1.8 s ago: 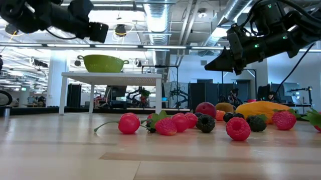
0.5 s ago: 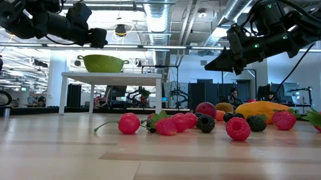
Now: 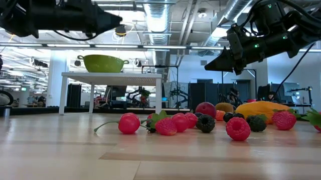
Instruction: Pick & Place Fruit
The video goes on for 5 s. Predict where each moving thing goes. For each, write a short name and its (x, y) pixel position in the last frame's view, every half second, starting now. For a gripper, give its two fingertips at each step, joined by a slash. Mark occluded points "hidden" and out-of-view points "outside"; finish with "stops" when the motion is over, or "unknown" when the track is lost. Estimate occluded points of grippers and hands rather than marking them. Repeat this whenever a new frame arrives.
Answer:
red cherry with stem: (128, 124) (128, 124) (128, 124) (128, 124) (128, 124) (128, 124) (128, 124) (129, 112) hidden (128, 26) hidden
robot's left gripper: (120, 23)/(122, 18) (123, 21)/(120, 14) (122, 40)/(114, 36) (102, 78)/(86, 75) (105, 105)/(91, 104) (116, 128)/(104, 132) (112, 130)/(109, 130) (111, 125)/(111, 125) outside (127, 22)/(127, 22) (115, 52)/(115, 52)

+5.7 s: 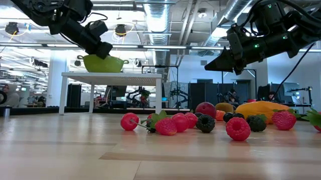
red cherry with stem: (130, 122) (130, 122) (130, 122) (130, 122) (130, 122) (129, 122) (129, 122) (128, 122) (123, 122) stops
robot's left gripper: (110, 58)/(110, 59) (108, 43)/(111, 44) (128, 16)/(124, 11) (127, 66)/(111, 63) (131, 101)/(108, 106) (136, 121)/(111, 127) (149, 124)/(127, 131) (144, 128)/(131, 131) (140, 123)/(130, 124) (141, 16)/(139, 14) (123, 64)/(109, 61)

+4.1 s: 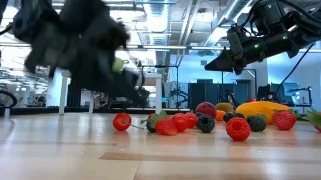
red cherry with stem: (122, 122) (122, 122) (122, 122) (122, 122) (122, 122) (122, 122) (122, 122) (120, 122) (120, 114) (124, 102) hidden
robot's left gripper: (146, 94)/(136, 91) (130, 28)/(128, 26) (127, 70)/(111, 68) (118, 113)/(94, 118) (126, 123)/(103, 130) (137, 113)/(115, 118) (141, 128)/(118, 135) (135, 131)/(121, 135) (133, 131)/(120, 134) (153, 58)/(148, 55) (118, 15)/(123, 16)

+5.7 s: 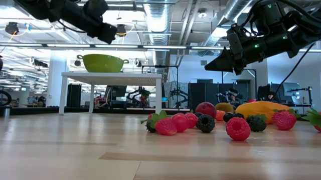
strawberry with green leaves: (164, 125) (164, 125) (164, 125) (164, 125) (164, 125) (164, 125) (165, 125) (162, 124) (161, 42) (142, 17) (119, 36)
red raspberry: (156, 122) (156, 122) (156, 122) hidden hidden hidden hidden (164, 123) stops
robot's left gripper: (114, 37)/(116, 38) (137, 28)/(135, 24) (120, 99)/(95, 100) (133, 117)/(116, 122) (150, 128)/(136, 137) (146, 130)/(140, 133) (145, 131)/(145, 131) (144, 121)/(144, 121) (149, 46)/(149, 46) (133, 22)/(133, 22) (111, 37)/(111, 38)

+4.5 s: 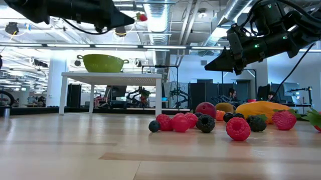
strawberry with green leaves: (142, 17) (119, 36) hidden hidden hidden hidden hidden hidden hidden hidden hidden
red raspberry: (164, 123) (164, 123) (164, 123) (164, 123) (164, 123) (164, 123) (164, 123) (164, 123) (166, 123) (172, 123) (173, 123)
smooth red cherry: (181, 123) (181, 123) (181, 123) (181, 123) (181, 123) (181, 123) (181, 123) (181, 123) (184, 123) (189, 123) (190, 123)
robot's left gripper: (133, 22)/(133, 22) (111, 37)/(111, 38) (102, 45)/(102, 45) (100, 43)/(103, 47) (115, 33)/(121, 35) (128, 37)/(117, 29) (117, 94)/(96, 94) (138, 121)/(124, 124) (154, 119)/(144, 123) (164, 131)/(156, 137) (161, 134)/(157, 137)

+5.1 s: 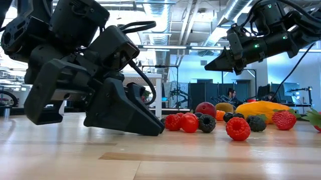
robot's left gripper: (160, 135)/(157, 137) (160, 133)/(158, 134) (160, 41)/(161, 41) (116, 27)/(118, 27) (105, 46)/(107, 46) (103, 45)/(109, 47) (118, 35)/(123, 34) (122, 57)/(114, 54) (115, 88)/(106, 87) (120, 36)/(112, 31) (116, 12)/(107, 4)
robot's right gripper: (204, 69)/(204, 69) (204, 69)/(204, 69) (204, 69)/(204, 69) (204, 69)/(204, 69) (204, 69)/(204, 69) (204, 69)/(204, 69) (204, 69)/(204, 69) (204, 69)/(204, 69) (204, 69)/(204, 69) (199, 53)/(199, 53) (184, 54)/(184, 54)

